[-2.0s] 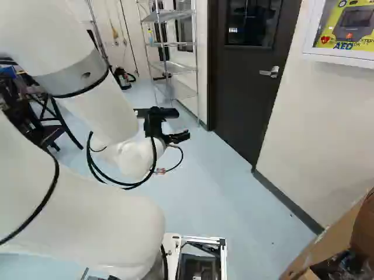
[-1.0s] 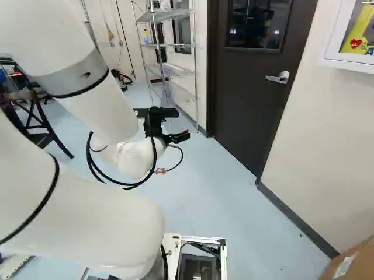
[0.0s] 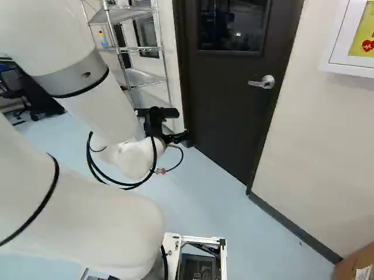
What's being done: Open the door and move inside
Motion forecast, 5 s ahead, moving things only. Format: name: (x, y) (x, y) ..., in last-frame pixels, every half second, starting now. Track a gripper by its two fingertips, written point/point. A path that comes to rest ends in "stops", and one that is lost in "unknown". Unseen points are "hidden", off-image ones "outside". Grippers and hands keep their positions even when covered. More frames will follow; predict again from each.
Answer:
dark door with window and silver handle: (233, 76) (217, 77) (203, 79) (188, 81) (178, 82) (169, 82) (164, 82) (161, 82) stops
black robot gripper: (155, 128)/(186, 131) (155, 128)/(186, 131) (155, 128)/(186, 131) (155, 128)/(186, 131) (155, 128)/(186, 131) (155, 128)/(186, 131) (155, 127)/(186, 130) (155, 125)/(186, 128) (154, 120)/(185, 122) (153, 110)/(183, 112) (150, 100)/(181, 102)

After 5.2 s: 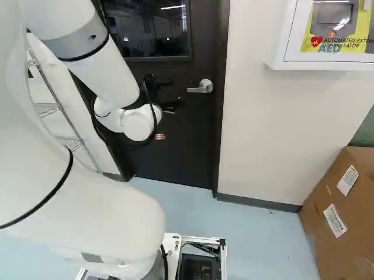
black robot gripper: (150, 96)/(180, 98) (149, 87)/(179, 89) (148, 80)/(179, 81) (149, 73)/(180, 75) (154, 70)/(184, 73) (159, 71)/(188, 74) (163, 72)/(190, 75) (165, 77)/(191, 80) (165, 83)/(191, 85) (166, 88)/(191, 90) (167, 93)/(192, 96)

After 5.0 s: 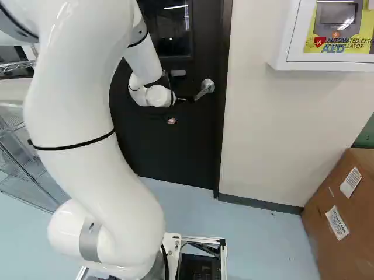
black robot gripper: (167, 93)/(192, 96) (166, 96)/(191, 99) (165, 98)/(190, 100) (163, 94)/(189, 95) (161, 89)/(188, 90) (161, 82)/(188, 84) (162, 75)/(189, 78) (165, 69)/(193, 72) (169, 67)/(198, 70) (173, 71)/(200, 74) (173, 78)/(200, 81)

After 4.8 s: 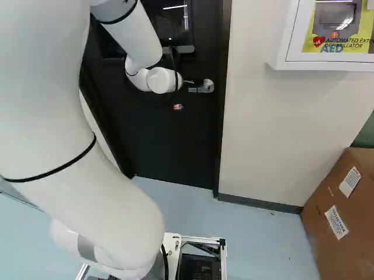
black robot gripper: (173, 75)/(200, 78) (174, 82)/(200, 84) (175, 87)/(200, 90) (176, 92)/(200, 94) (179, 92)/(203, 95) (184, 90)/(206, 93) (188, 89)/(209, 91) (192, 87)/(212, 90) (193, 86)/(212, 89) (190, 87)/(210, 89) (187, 88)/(207, 90)

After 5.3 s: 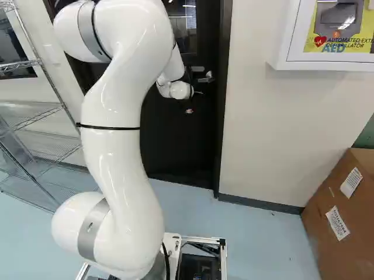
black robot gripper: (185, 88)/(206, 90) (180, 91)/(202, 91) (175, 93)/(197, 91) (170, 95)/(193, 92) (165, 96)/(190, 95) (161, 97)/(187, 97) (158, 98)/(185, 99) stops

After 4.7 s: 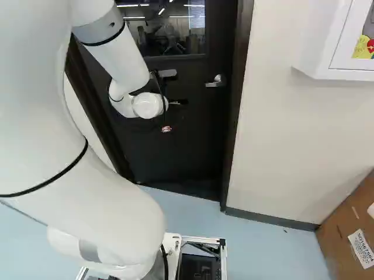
dark door with window and silver handle: (168, 82) (167, 83) (157, 86) (156, 86) (156, 86) (156, 86) (156, 86) (156, 85) (156, 84) (155, 82) (154, 81)
black robot gripper: (158, 98)/(185, 99) (158, 98)/(185, 99) (158, 98)/(185, 99) (158, 97)/(185, 99) (160, 98)/(185, 101) (161, 98)/(185, 104) (161, 98)/(184, 104) (160, 97)/(182, 103) (158, 95)/(179, 101) (156, 94)/(177, 99) (155, 93)/(174, 98)

